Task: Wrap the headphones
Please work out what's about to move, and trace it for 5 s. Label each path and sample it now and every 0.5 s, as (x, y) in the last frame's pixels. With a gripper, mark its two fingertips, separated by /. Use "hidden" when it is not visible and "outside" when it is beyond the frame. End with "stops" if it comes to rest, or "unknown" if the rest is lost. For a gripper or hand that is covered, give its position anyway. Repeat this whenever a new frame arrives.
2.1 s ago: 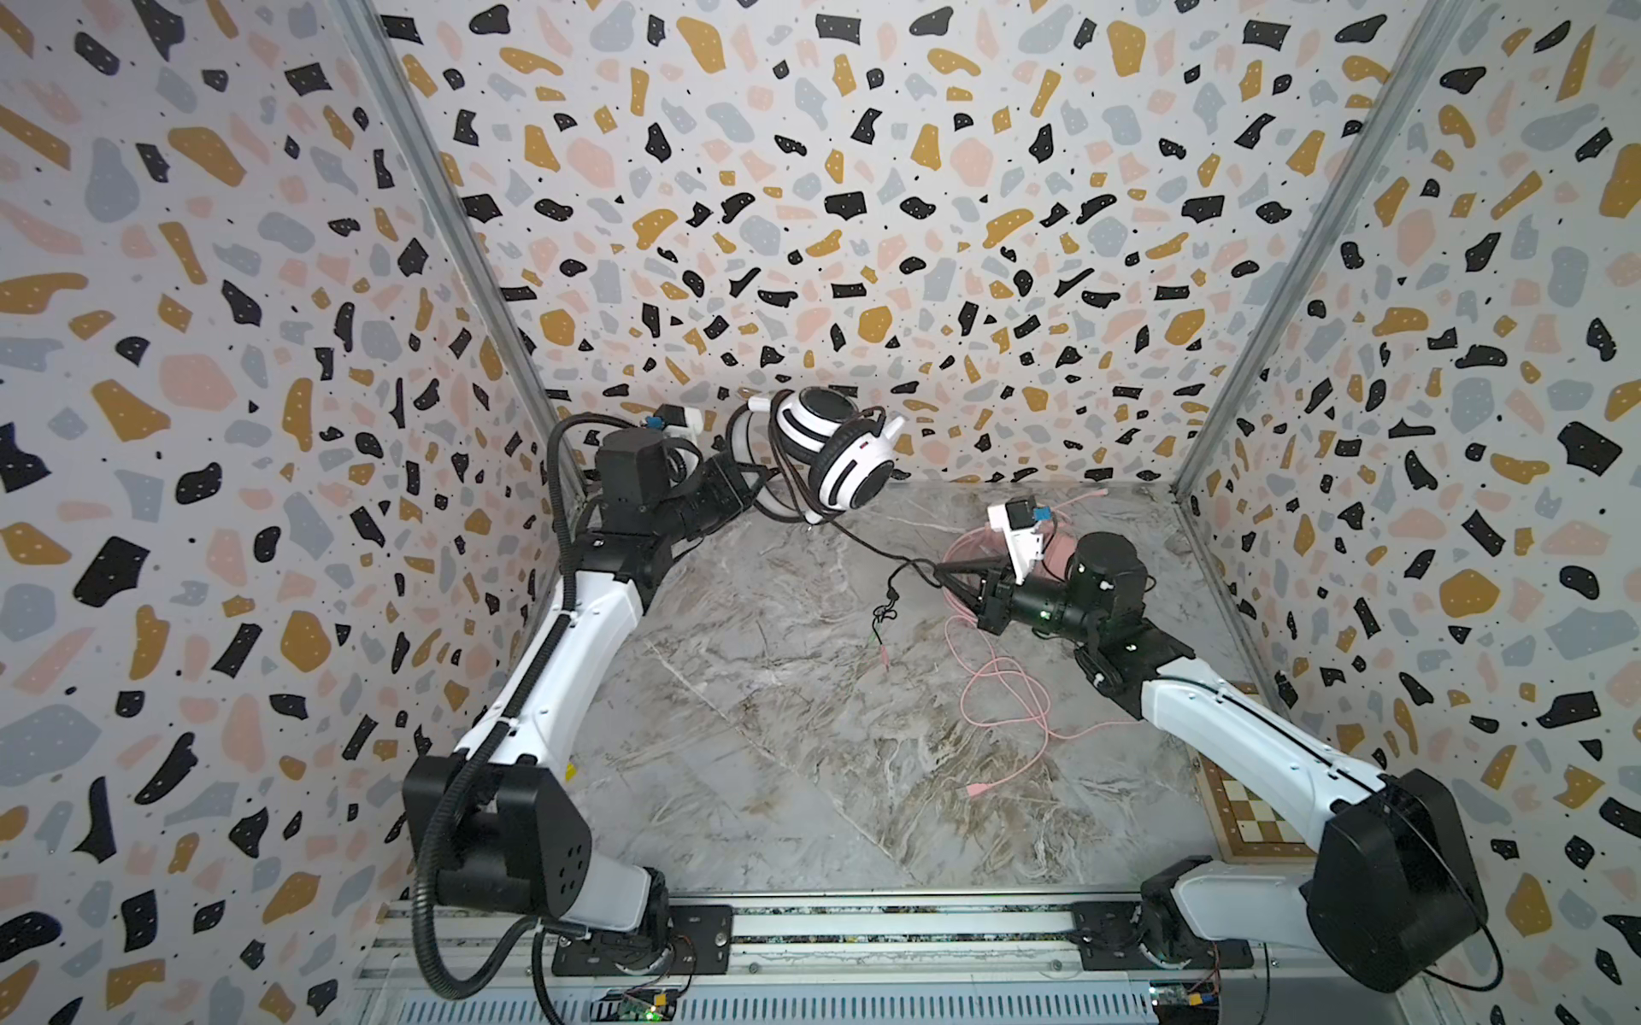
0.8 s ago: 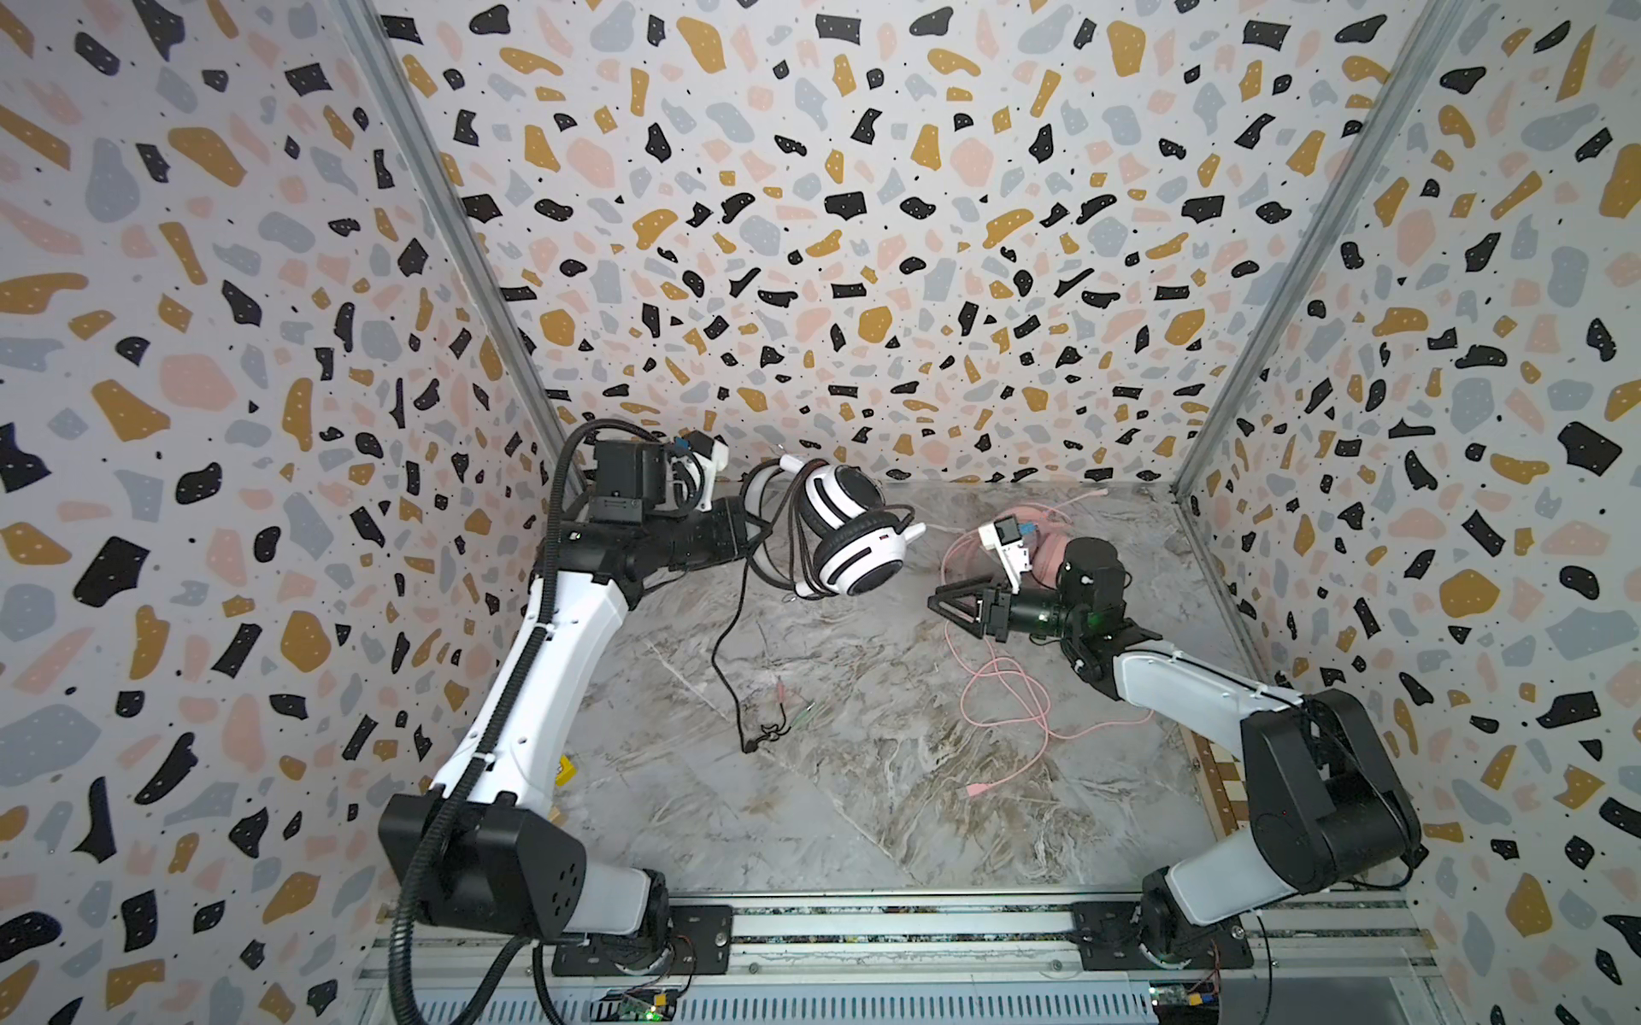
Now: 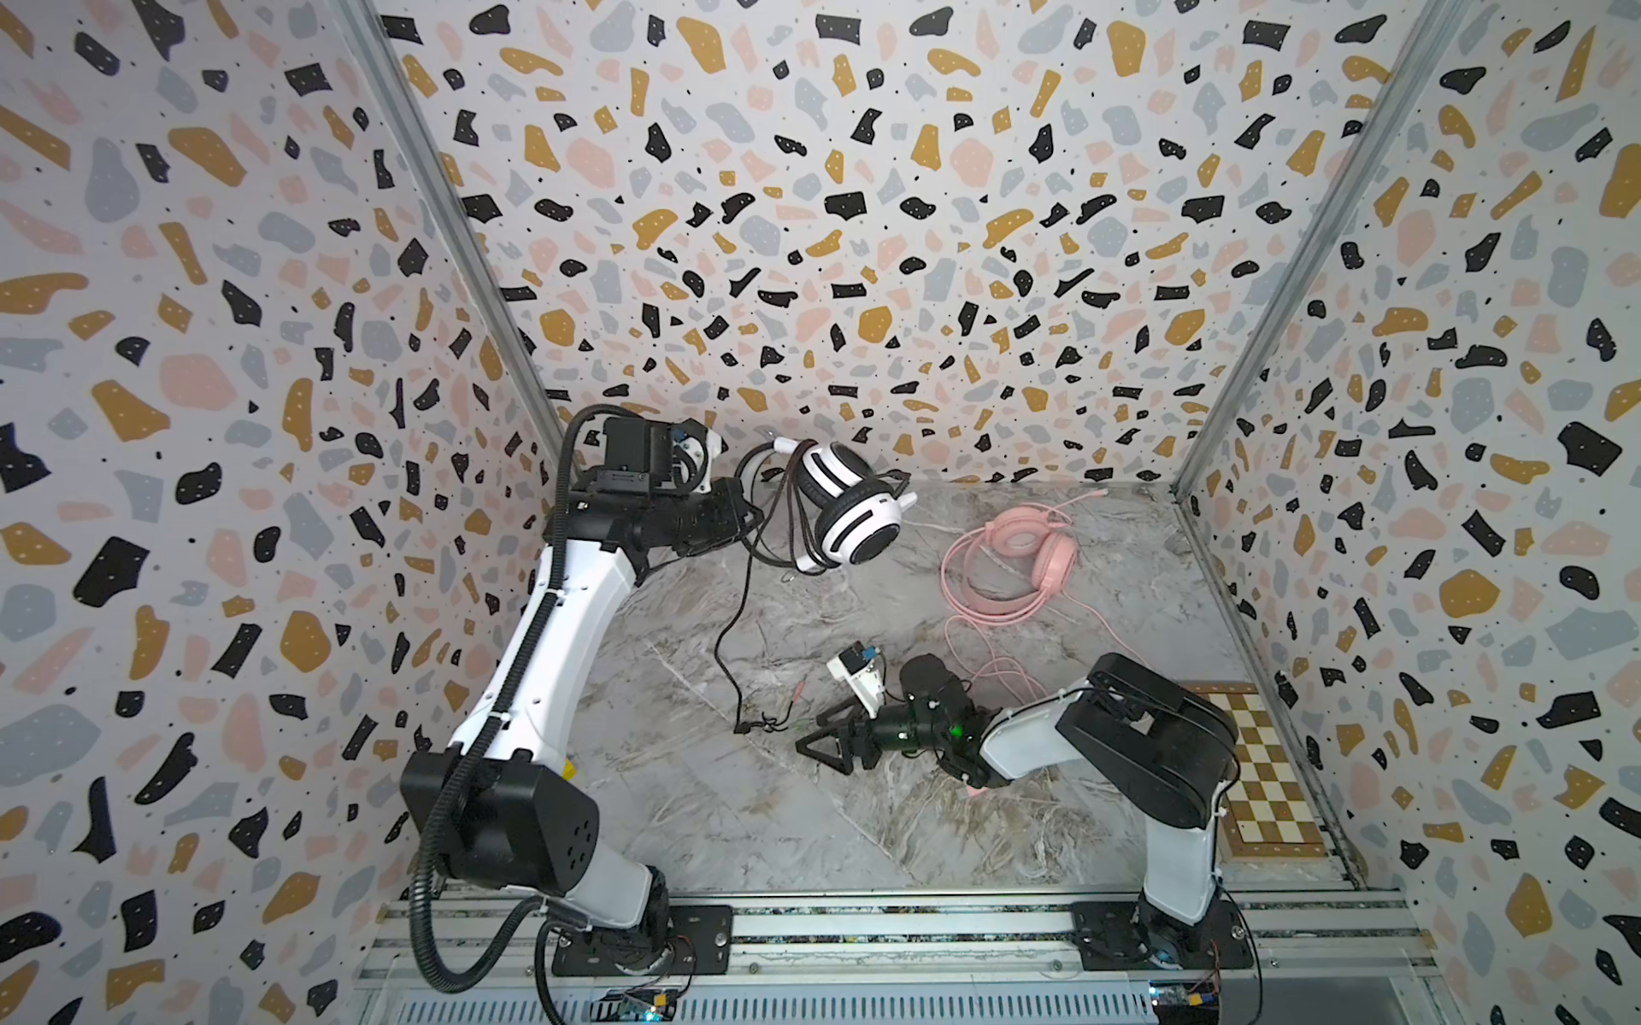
black and white headphones: (820, 505) (820, 505) (820, 505) (818, 518) (810, 516) (795, 495) (774, 495) (785, 528) (849, 607) (887, 635) (900, 633)
robot's left gripper: (764, 514)/(765, 514) (763, 515)/(764, 515) (763, 513)/(763, 513) (763, 516)/(763, 516) (743, 523)/(743, 523) (725, 505)/(726, 505) (705, 510)/(706, 510) (725, 535)/(726, 535) (778, 595)/(779, 595) (820, 623)/(820, 623) (834, 615)/(835, 615)
robot's right gripper: (795, 743)/(812, 721) (727, 737)/(750, 696) (726, 732)/(744, 700) (805, 702)/(810, 695) (868, 652)/(874, 646) (904, 672)/(910, 666) (953, 650)/(960, 646) (983, 628)/(990, 627) (951, 488)/(957, 488) (912, 481)/(919, 479) (870, 522)/(877, 518)

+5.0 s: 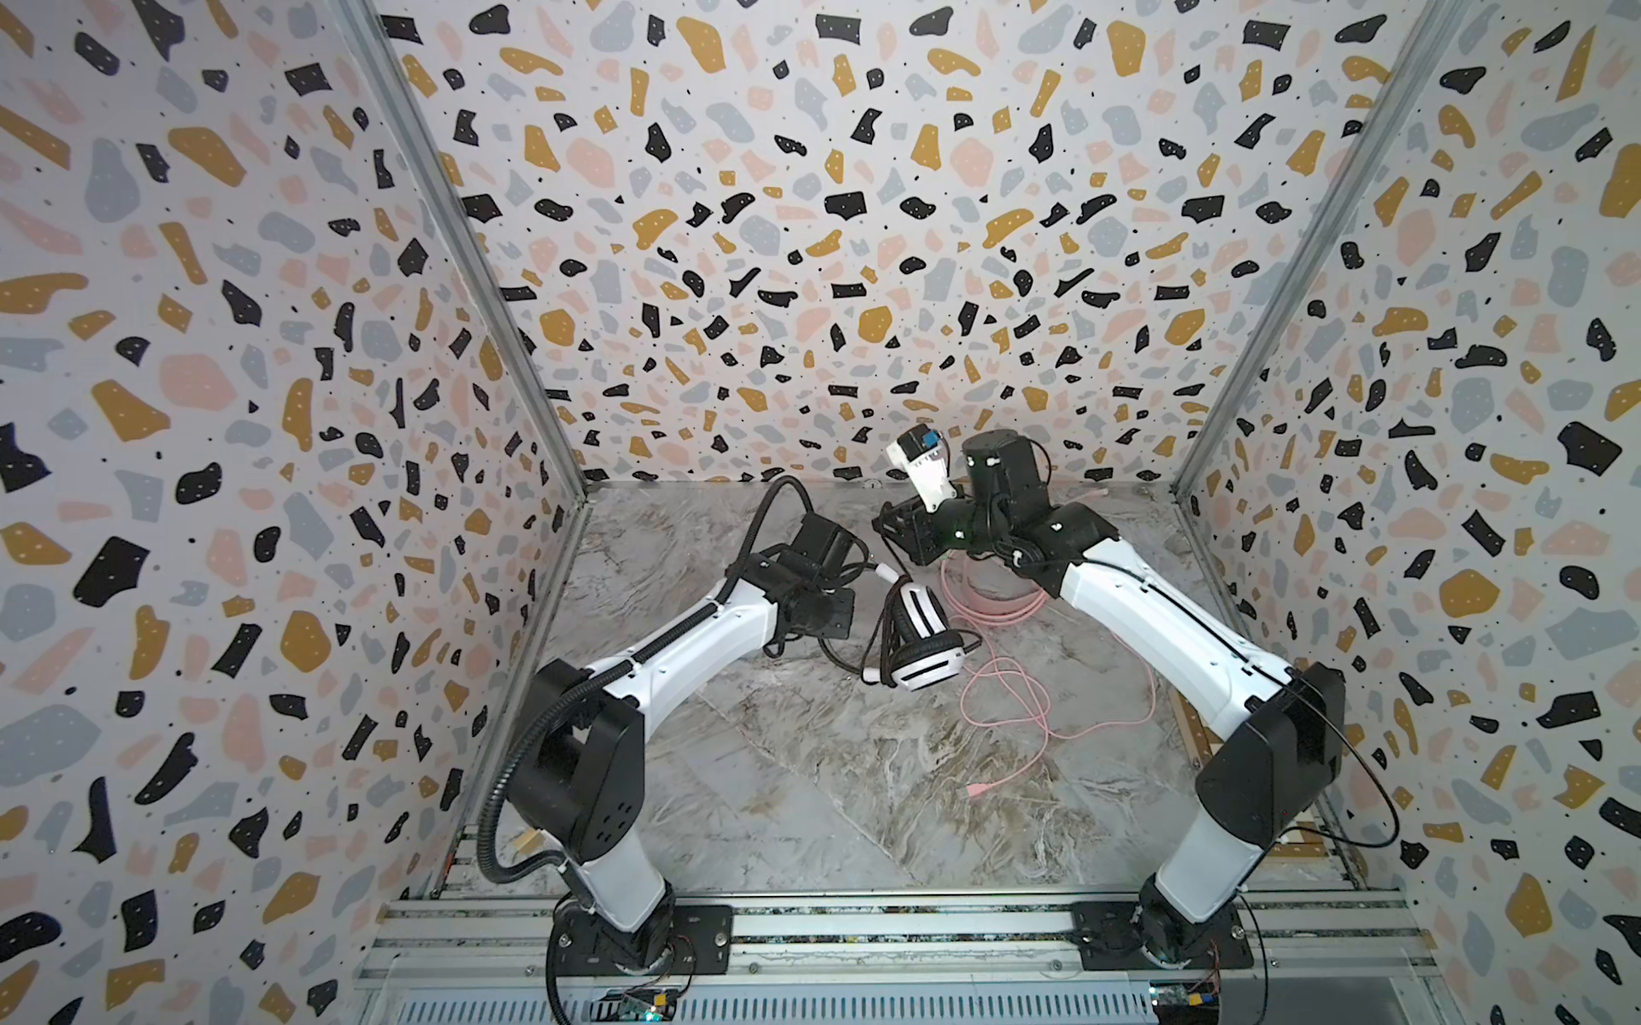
black and white headphones: (900, 633) (878, 620) (862, 607) (850, 591) (826, 573) (795, 553) (778, 527) (767, 515) stops
robot's left gripper: (834, 615)/(834, 615) (825, 608)/(825, 608) (795, 594)/(795, 594) (793, 593)/(793, 593) (753, 580)/(754, 579) (721, 574)/(722, 574) (721, 563)/(721, 563) (725, 552)/(725, 551) (720, 551)/(727, 542) (672, 549)/(715, 510) (647, 569)/(697, 534)
robot's right gripper: (870, 522)/(877, 518) (876, 589)/(882, 586) (850, 638)/(855, 637) (843, 643)/(857, 638) (873, 635)/(893, 628) (892, 645)/(913, 638) (914, 644)/(934, 639) (928, 644)/(947, 640) (930, 646)/(949, 641) (988, 606)/(1010, 606) (1007, 586)/(1034, 587)

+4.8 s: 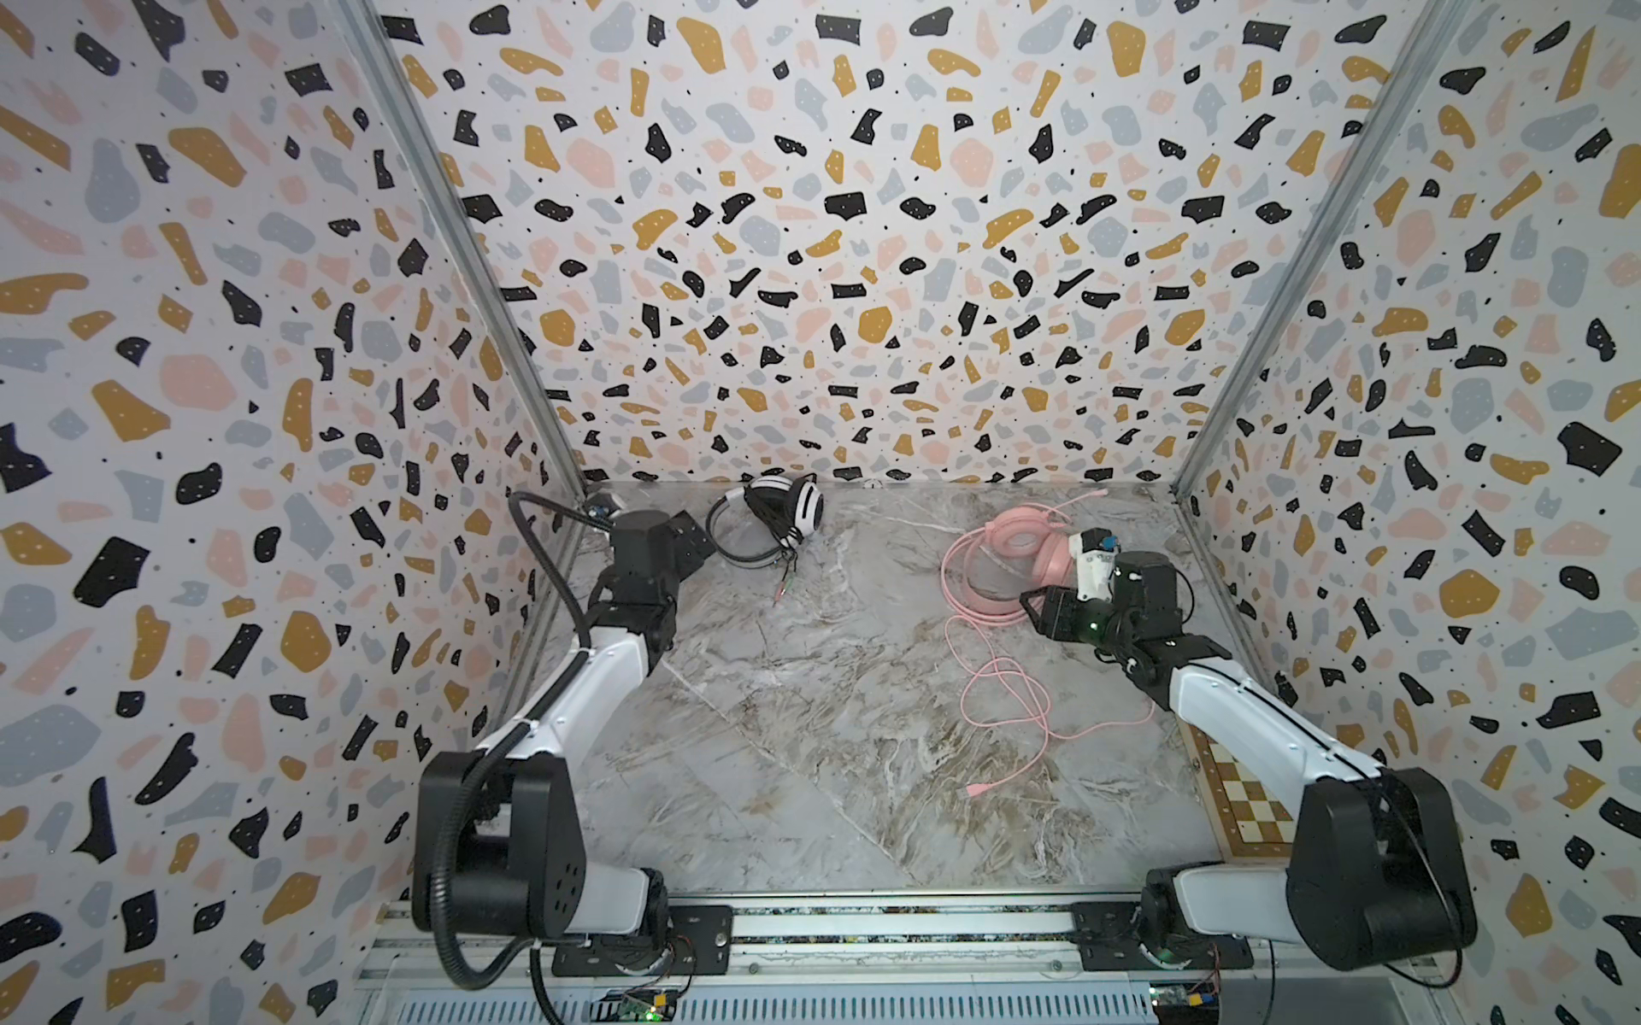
pink headphones: (1010, 561) (1010, 561) (1008, 562) (1006, 560) (963, 594) (907, 645) (902, 650) (906, 644) (911, 645) (923, 642) (935, 639)
robot's left gripper: (635, 556)/(686, 518) (669, 603)/(719, 572) (689, 657)/(745, 638) (719, 656)/(769, 645) (796, 630)/(840, 609) (779, 677)/(822, 648) (801, 699)/(839, 670) (819, 698)/(856, 669) (840, 709)/(877, 682) (859, 688)/(878, 675) (862, 668)/(888, 662)
robot's right gripper: (1022, 594)/(1047, 597) (951, 561)/(979, 552) (949, 585)/(972, 575) (959, 580)/(960, 580) (934, 592)/(934, 592) (854, 656)/(870, 649) (899, 591)/(931, 578) (935, 611)/(967, 598) (947, 616)/(979, 605) stops

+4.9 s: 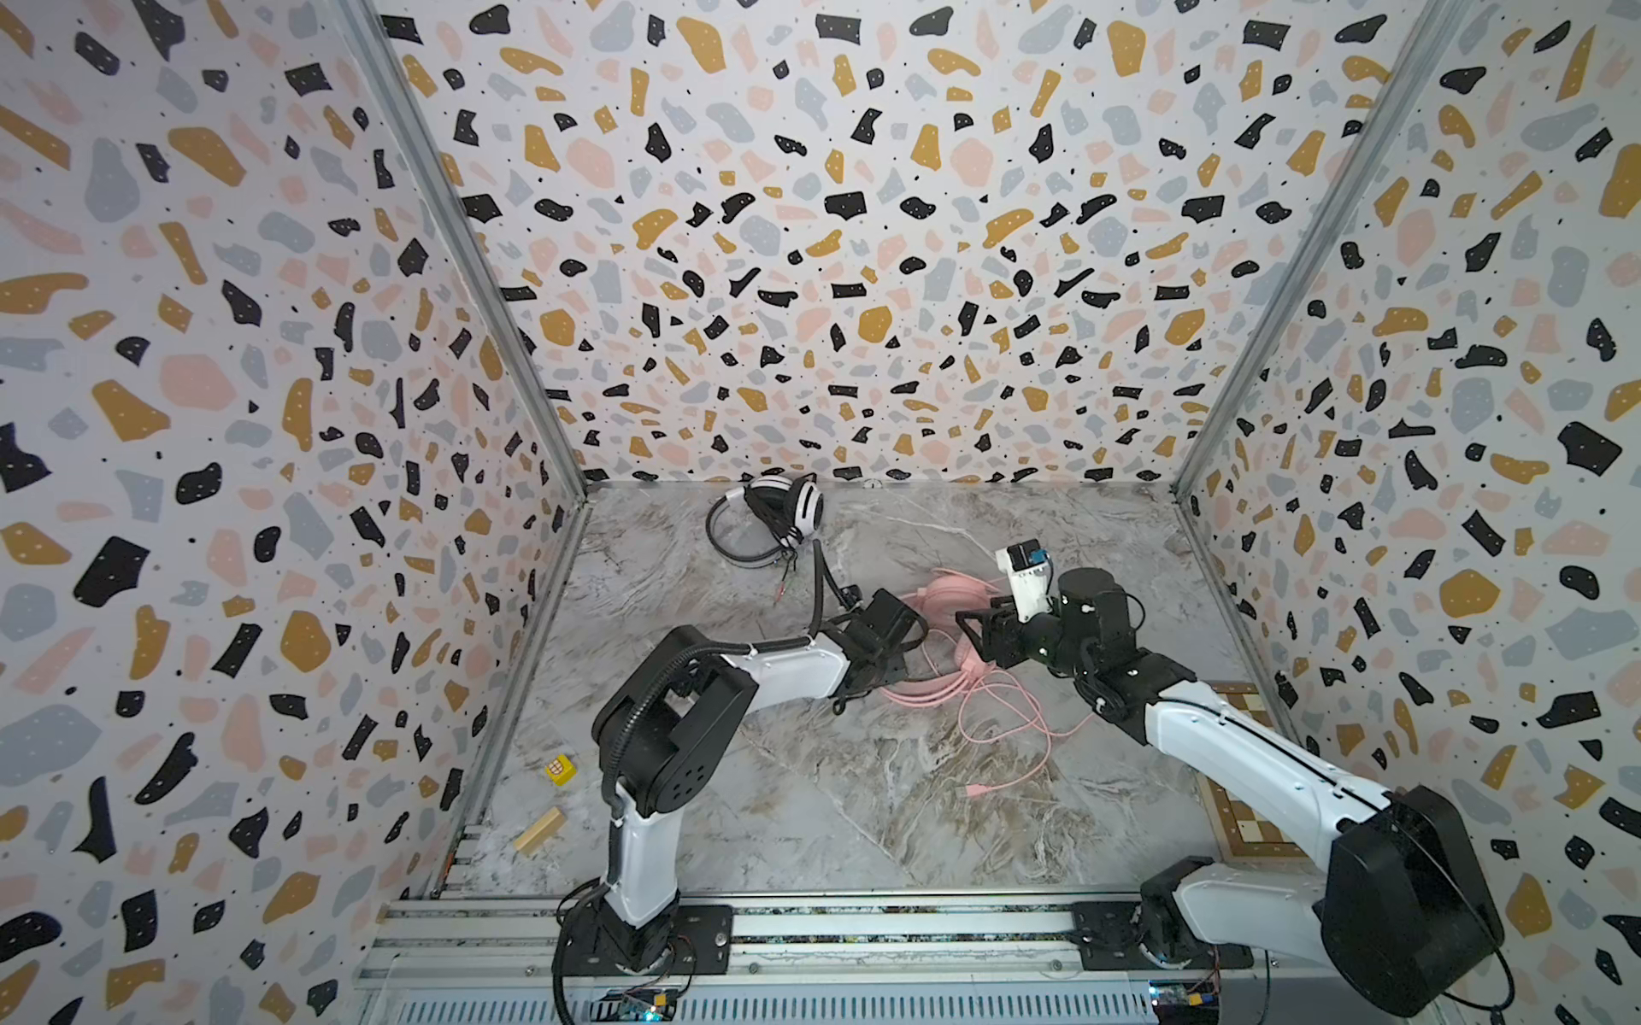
pink headphones: (936, 638) (931, 643) (900, 661) (829, 589) (806, 562) (792, 528) (792, 460) (793, 439) (816, 451) (837, 508) (852, 565)
robot's left gripper: (868, 668)/(892, 659) (859, 669)/(885, 667) (827, 652)/(829, 652) (721, 586)/(723, 585) (701, 527)/(702, 527) (695, 492)/(697, 492) (693, 439)/(695, 439) (688, 415)/(689, 415) (732, 443)/(733, 442) (780, 510)/(781, 510) (794, 532)/(796, 532)
robot's right gripper: (957, 613)/(988, 602) (958, 611)/(990, 600) (960, 613)/(992, 602) (969, 618)/(999, 608) (972, 640)/(1005, 637) (1008, 672)/(1049, 672) (976, 659)/(1013, 656) (977, 643)/(978, 643) (945, 633)/(946, 633) (914, 554)/(915, 553) (906, 562)/(906, 561)

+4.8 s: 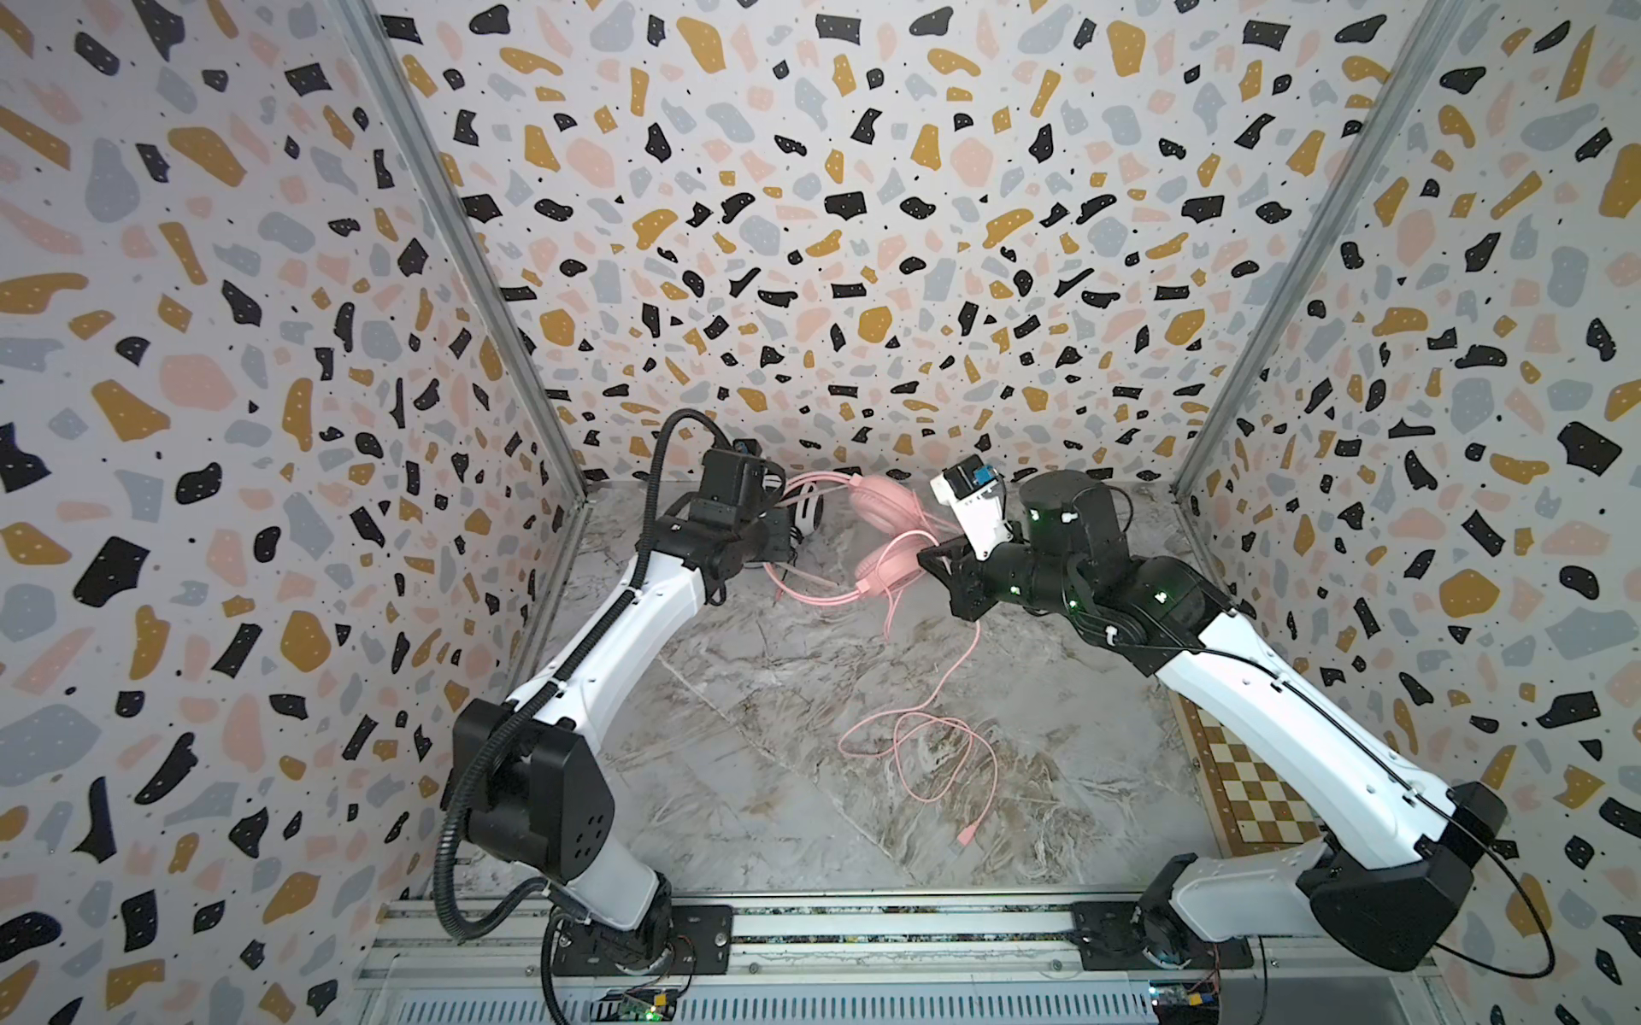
pink headphones: (849, 538) (856, 596) (863, 641) (868, 648) (869, 626) (866, 579) (864, 546) (861, 536) stops
robot's left gripper: (772, 525)/(773, 525) (808, 563)/(809, 564) (789, 599)/(789, 599) (788, 595)/(789, 596) (797, 586)/(797, 586) (787, 533)/(788, 534) (786, 504)/(787, 505) (779, 492)/(779, 492) (768, 507)/(769, 507) stops
robot's right gripper: (915, 559)/(916, 558) (898, 526)/(899, 525) (929, 496)/(930, 496) (948, 543)/(948, 543) (936, 561)/(943, 560) (929, 576)/(949, 572) (947, 574)/(975, 572) (971, 540)/(1005, 531) (1007, 558)/(1043, 557) (1022, 524)/(1043, 531) (990, 511)/(1029, 509)

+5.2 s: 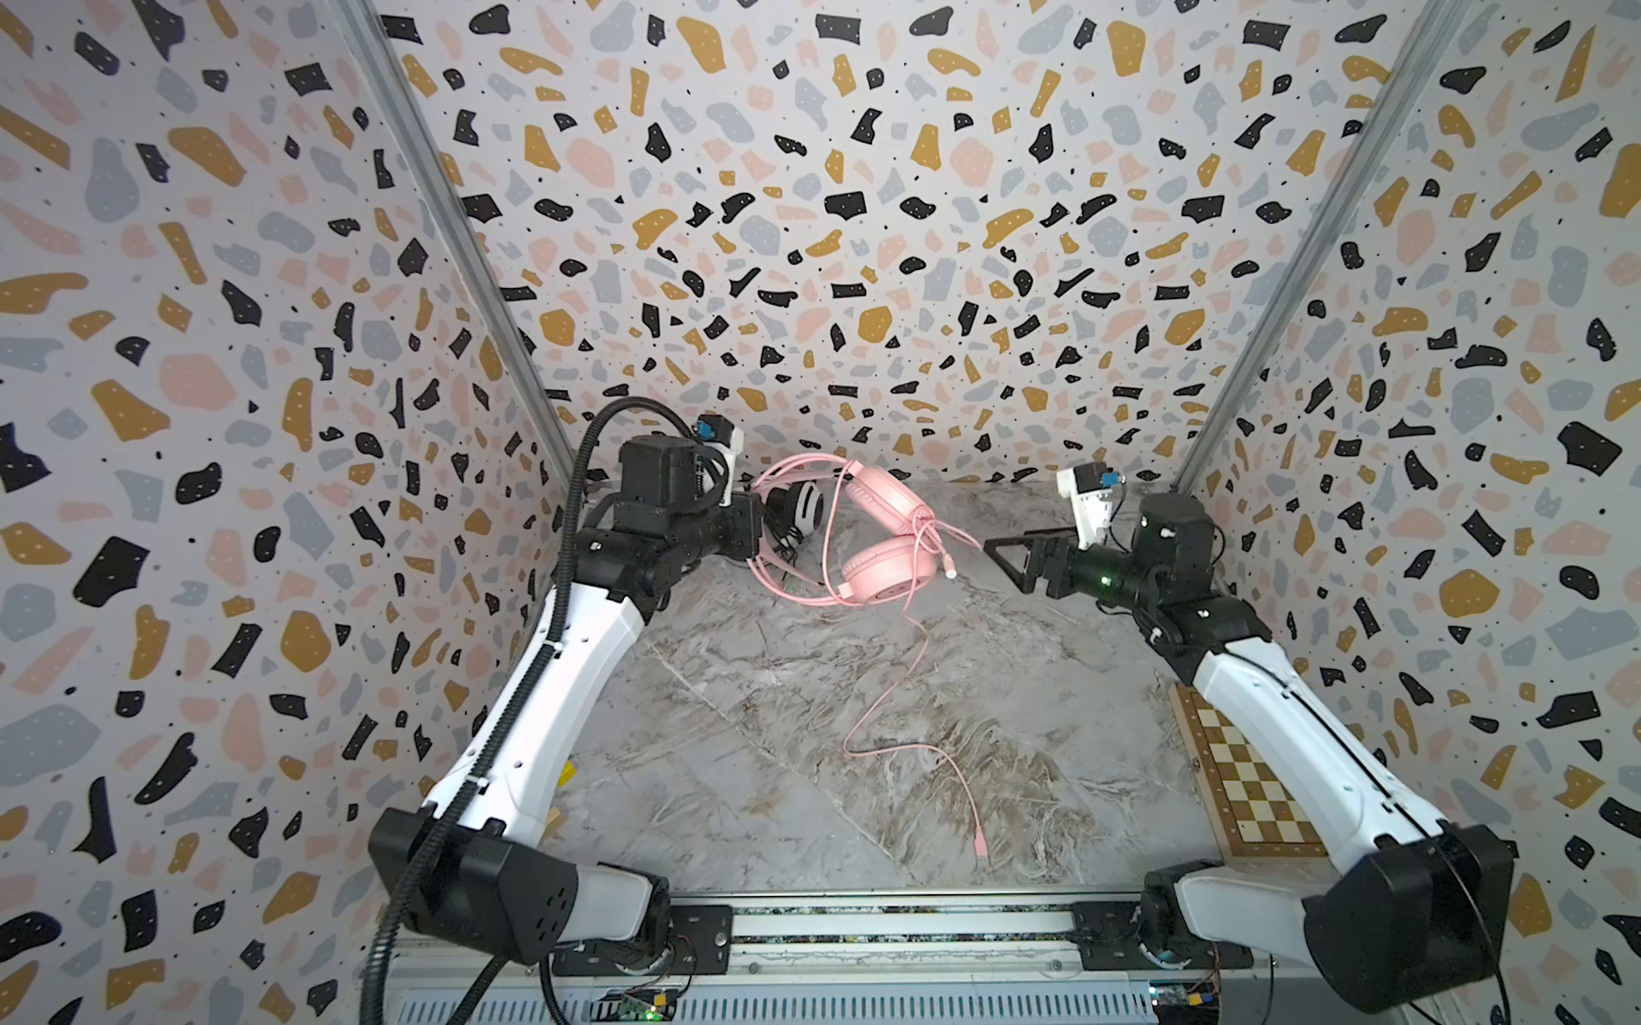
pink headphones: (846, 528) (838, 512) (838, 515) (830, 528) (820, 536) (810, 448) (851, 492) (885, 502) (923, 598) (903, 647) (898, 671)
robot's left gripper: (763, 505)/(764, 505) (755, 492)/(756, 492) (755, 496)/(756, 496) (747, 499)/(748, 499) (737, 518)/(738, 518) (722, 450)/(723, 450) (768, 483)/(769, 482) (813, 486)/(813, 486) (844, 585)/(845, 585) (848, 618)/(849, 618) (828, 605)/(828, 605)
robot's right gripper: (984, 545)/(1019, 537) (920, 656)/(949, 626) (885, 636)/(904, 610) (917, 604)/(917, 603) (976, 538)/(976, 537) (911, 627)/(912, 626) (897, 578)/(898, 576) (924, 501)/(925, 499) (978, 376)/(979, 375) (1021, 328)/(1022, 327) (1027, 434)/(1030, 435)

